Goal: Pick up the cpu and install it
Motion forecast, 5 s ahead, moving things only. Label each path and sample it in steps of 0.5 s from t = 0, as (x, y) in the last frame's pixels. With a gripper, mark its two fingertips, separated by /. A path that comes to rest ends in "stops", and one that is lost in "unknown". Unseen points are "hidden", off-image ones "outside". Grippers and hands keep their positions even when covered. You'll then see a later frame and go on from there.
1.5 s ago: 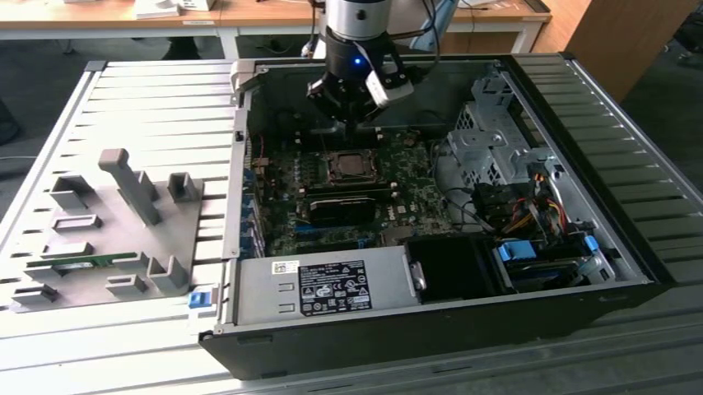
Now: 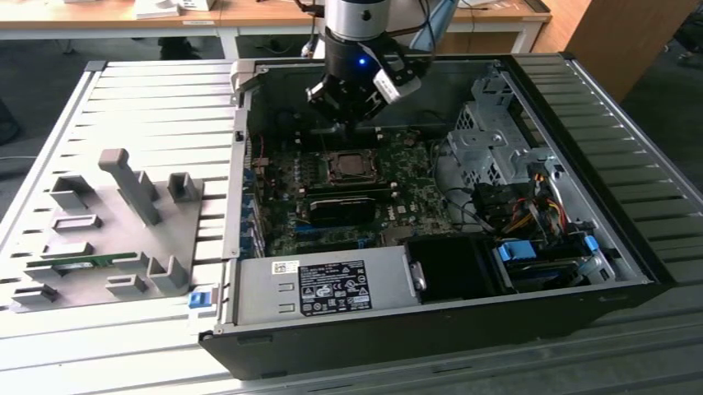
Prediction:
thin metal socket lever: (323, 144) (323, 144) (323, 144) (323, 144) (323, 144) (323, 144) (323, 144) (323, 144) (323, 143) (324, 143) (337, 143)
gripper: (351, 144)/(351, 144) (348, 145)/(348, 145) (343, 146)/(342, 146) (329, 148)/(328, 148) (323, 148)/(322, 148) (319, 147)/(319, 147) (316, 145)/(315, 145) (315, 143)/(314, 143) (314, 139)/(313, 139) (316, 139)/(316, 139) (328, 138)/(328, 138)

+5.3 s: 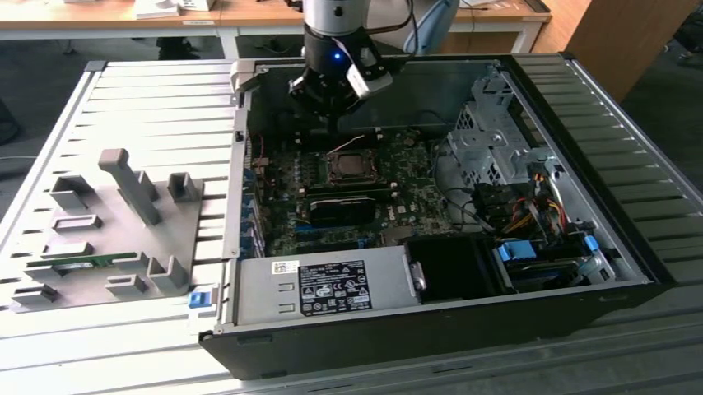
gripper: (333, 138)/(333, 138) (333, 136)/(333, 136) (335, 137)/(335, 137) (339, 138)/(339, 138) (340, 140)/(340, 140) (343, 142)/(343, 142) (347, 143)/(346, 143) stops

